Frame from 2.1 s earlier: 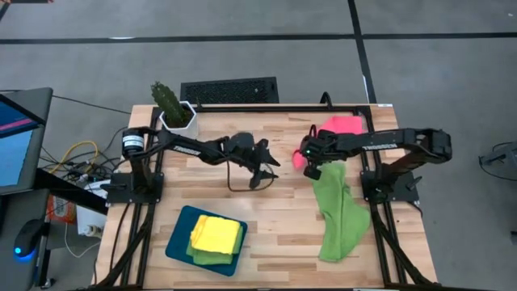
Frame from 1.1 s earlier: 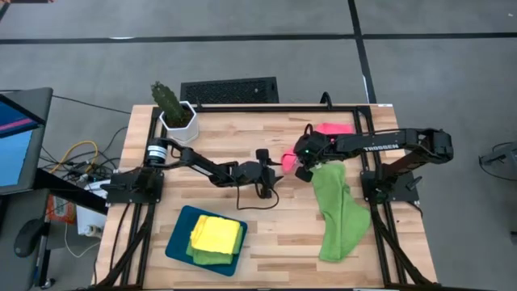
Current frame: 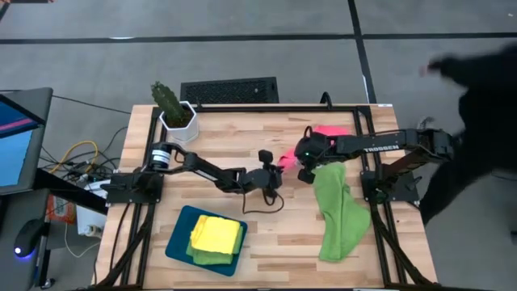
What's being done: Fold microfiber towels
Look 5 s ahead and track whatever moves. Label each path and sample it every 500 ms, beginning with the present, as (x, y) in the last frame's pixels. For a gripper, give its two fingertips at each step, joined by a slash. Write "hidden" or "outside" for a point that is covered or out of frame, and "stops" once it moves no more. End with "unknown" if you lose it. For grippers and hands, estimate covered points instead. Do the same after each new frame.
pink microfiber towel: (317, 146) (307, 151) (293, 154) (290, 154) (290, 154) (290, 154) (290, 153) (286, 151) (276, 147) (271, 133) (272, 109)
robot's left gripper: (285, 167)/(285, 168) (274, 173)/(274, 173) (255, 168)/(255, 168) (251, 168)/(251, 168) (251, 168)/(251, 168) (251, 168)/(251, 168) (251, 168)/(251, 168) (249, 165)/(249, 165) (236, 143)/(236, 143) (228, 124)/(228, 124) (222, 87)/(222, 87)
robot's right gripper: (300, 160)/(301, 159) (318, 159)/(321, 150) (318, 160)/(319, 150) (311, 161)/(307, 152) (312, 161)/(307, 154) (310, 158)/(306, 152) (308, 158)/(306, 155) (298, 150)/(298, 149) (317, 122)/(317, 122) (312, 118)/(312, 118) (316, 85)/(316, 85)

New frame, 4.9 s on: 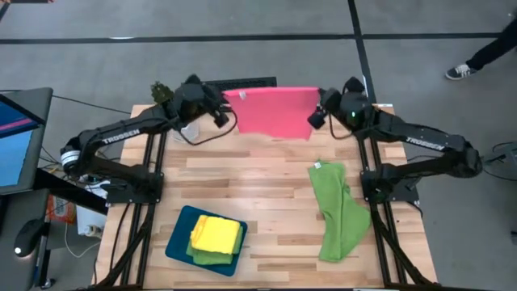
pink microfiber towel: (275, 112) (262, 110) (264, 142) (265, 143) (265, 143) (264, 142) (265, 142) (267, 142) (270, 142) stops
robot's left gripper: (224, 93)/(224, 93) (218, 104)/(218, 104) (221, 157)/(221, 157) (223, 142)/(223, 142) (224, 138)/(224, 138) (223, 134)/(223, 134) (225, 134)/(225, 134) (225, 139)/(225, 139) (231, 131)/(233, 132) (236, 132)/(239, 138) (246, 140)/(248, 145)
robot's right gripper: (318, 91)/(318, 90) (306, 112)/(306, 112) (302, 160)/(302, 160) (308, 142)/(308, 142) (304, 135)/(304, 135) (301, 134)/(301, 134) (304, 132)/(304, 132) (303, 136)/(303, 136) (305, 132)/(308, 130) (308, 129)/(314, 125) (302, 125)/(310, 120)

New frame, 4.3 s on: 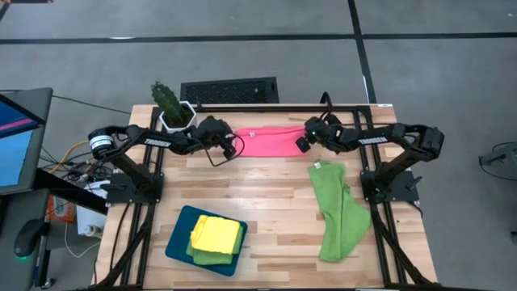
robot's left gripper: (233, 132)/(236, 136) (243, 139)/(246, 144) (248, 151)/(248, 154) (246, 156)/(247, 160) (246, 157)/(247, 161) (244, 156)/(244, 156) (241, 156)/(241, 156) (247, 157)/(246, 163) (246, 153)/(245, 162) (244, 155)/(244, 157) (237, 145)/(237, 146)
robot's right gripper: (307, 130)/(311, 127) (308, 123)/(317, 118) (298, 152)/(302, 143) (305, 158)/(308, 149) (307, 154)/(309, 148) (307, 155)/(308, 154) (309, 157)/(309, 157) (309, 157)/(309, 157) (309, 158)/(309, 158) (308, 158)/(308, 158) (307, 148)/(308, 148)

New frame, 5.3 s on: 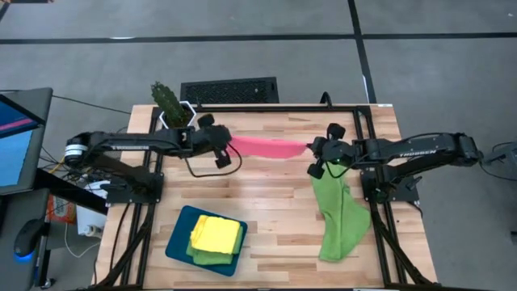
pink microfiber towel: (267, 147) (267, 156) (264, 139) (264, 148) (264, 164) (265, 177) (266, 179) (266, 180) (267, 180) (269, 181) (271, 183)
robot's left gripper: (231, 138)/(231, 138) (229, 143)/(229, 143) (228, 126)/(228, 126) (222, 164)/(222, 164) (224, 167)/(225, 174) (231, 167)/(232, 175) (262, 189)/(262, 191) (267, 196)/(267, 197) stops
robot's right gripper: (307, 146)/(307, 146) (304, 147)/(304, 147) (305, 129)/(305, 128) (294, 170)/(294, 169) (292, 194)/(292, 194) (291, 204)/(291, 204) (295, 207)/(295, 203) (296, 193)/(298, 187) (300, 183)/(302, 180) (295, 195)/(296, 192) (301, 205)/(302, 202)

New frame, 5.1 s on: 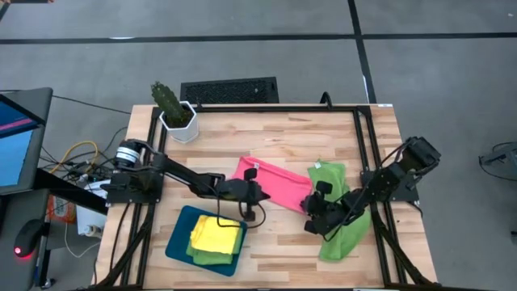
robot's left gripper: (269, 196)/(269, 196) (284, 206)/(284, 206) (283, 209)/(283, 209) (286, 199)/(286, 199) (287, 209)/(287, 209) (278, 196)/(278, 196) (277, 197)/(277, 198) (275, 194)/(275, 194) (272, 192)/(272, 192) (267, 181)/(267, 181) (266, 183)/(266, 183)
robot's right gripper: (301, 204)/(302, 201) (300, 203)/(301, 200) (304, 200)/(305, 197) (299, 202)/(300, 199) (299, 208)/(300, 205) (300, 203)/(302, 200) (293, 210)/(295, 207) (297, 203)/(298, 200) (301, 180)/(303, 178) (302, 179)/(304, 177) (305, 214)/(306, 211)

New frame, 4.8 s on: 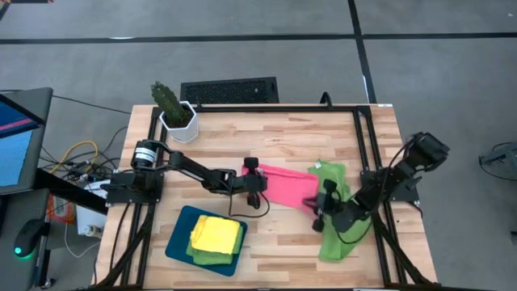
pink microfiber towel: (279, 188) (279, 187) (280, 187) (279, 186) (269, 187) (263, 186) (258, 186) (255, 185) stops
robot's left gripper: (267, 178)/(267, 179) (268, 183)/(268, 184) (264, 191)/(264, 191) (262, 192)/(262, 193) (260, 194)/(260, 194) (260, 194)/(259, 195) (258, 194)/(258, 194) (258, 193)/(258, 194) (246, 182)/(246, 182) stops
robot's right gripper: (301, 201)/(302, 197) (306, 214)/(307, 208) (311, 213)/(313, 206) (307, 205)/(307, 203) (283, 199)/(283, 197) (266, 201)/(266, 200) (260, 197)/(260, 196) (256, 197)/(255, 195) (254, 196)/(254, 194) stops

